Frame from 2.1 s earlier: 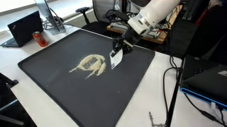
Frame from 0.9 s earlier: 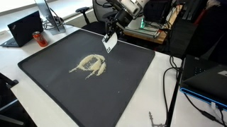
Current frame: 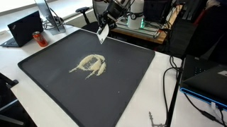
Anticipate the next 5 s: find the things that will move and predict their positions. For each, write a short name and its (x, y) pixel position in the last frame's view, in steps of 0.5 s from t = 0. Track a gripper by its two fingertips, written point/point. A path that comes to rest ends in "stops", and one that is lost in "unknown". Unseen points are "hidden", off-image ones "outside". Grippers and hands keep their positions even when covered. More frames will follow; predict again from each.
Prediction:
white scraper with markers: (103, 34) (100, 32) (99, 29) (99, 26) (100, 28) (94, 33) (87, 38) (83, 42) (82, 44) (81, 43) (80, 42)
gripper: (100, 35)/(100, 35) (98, 34)/(99, 34) (100, 32)/(100, 33) (99, 30)/(100, 31) (103, 31)/(103, 31) (94, 29)/(95, 29) (90, 39)/(91, 39) (88, 45)/(88, 45) (88, 47)/(88, 47) (86, 46)/(86, 46) (83, 45)/(83, 45)

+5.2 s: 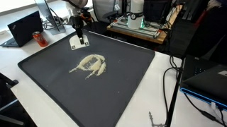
white scraper with markers: (79, 41) (82, 40) (84, 39) (84, 37) (83, 35) (82, 33) (82, 33) (81, 34) (79, 33) (80, 33) (84, 33)
gripper: (84, 45)/(83, 44) (86, 45)/(86, 45) (89, 42)/(88, 42) (89, 39)/(88, 38) (87, 38)/(87, 37) (86, 37)/(86, 37) (87, 37)/(87, 37) (85, 38)/(86, 38) (83, 38)/(83, 38) (80, 35)/(80, 35) (85, 36)/(85, 36)

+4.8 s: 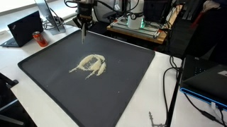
white scraper with markers: (83, 33) (84, 34) (84, 39) (85, 45) (85, 51) (84, 53) (83, 55) (81, 57) (76, 58) (75, 55) (79, 48)
gripper: (84, 35)/(84, 35) (85, 36)/(85, 36) (85, 37)/(86, 37) (82, 43)/(83, 43) (85, 52)/(86, 51) (84, 55)/(85, 55) (84, 56)/(84, 56) (82, 57)/(82, 57) (78, 58)/(78, 58) (76, 57)/(77, 57) (78, 48)/(78, 48)

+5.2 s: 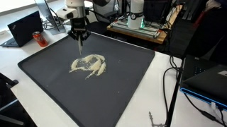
white scraper with markers: (80, 45) (90, 39) (100, 36) (109, 37) (111, 37) (118, 42) (123, 50) (116, 50) (105, 47) (94, 44) (82, 36)
gripper: (81, 45)/(81, 45) (89, 40)/(89, 40) (98, 37)/(99, 37) (105, 39)/(106, 39) (106, 38)/(106, 38) (114, 41)/(115, 41) (119, 49)/(120, 50) (117, 51)/(118, 51) (108, 50)/(109, 50) (95, 46)/(96, 46) (83, 38)/(83, 38)

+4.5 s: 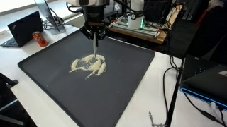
white scraper with markers: (95, 44) (82, 36) (75, 32) (69, 33) (67, 33) (66, 33) (65, 35) (66, 39) (67, 42) (70, 41) (73, 38)
gripper: (96, 46)/(97, 46) (84, 38)/(84, 38) (81, 36)/(81, 36) (73, 36)/(73, 36) (72, 34)/(72, 34) (72, 34)/(72, 34) (71, 37)/(72, 37) (70, 41)/(70, 41) (72, 45)/(72, 45) (75, 45)/(75, 45) (78, 41)/(78, 40)

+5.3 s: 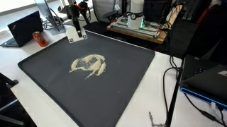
white scraper with markers: (76, 34) (81, 31) (83, 28) (84, 24) (85, 21) (85, 20) (84, 24) (86, 37) (88, 46) (89, 51) (90, 55)
gripper: (81, 37)/(81, 37) (86, 35)/(86, 35) (88, 32)/(88, 32) (88, 28)/(88, 28) (89, 27)/(89, 27) (89, 24)/(90, 24) (87, 28)/(88, 29) (88, 39)/(88, 39) (88, 46)/(89, 46) (89, 51)/(89, 51) (89, 54)/(90, 54)

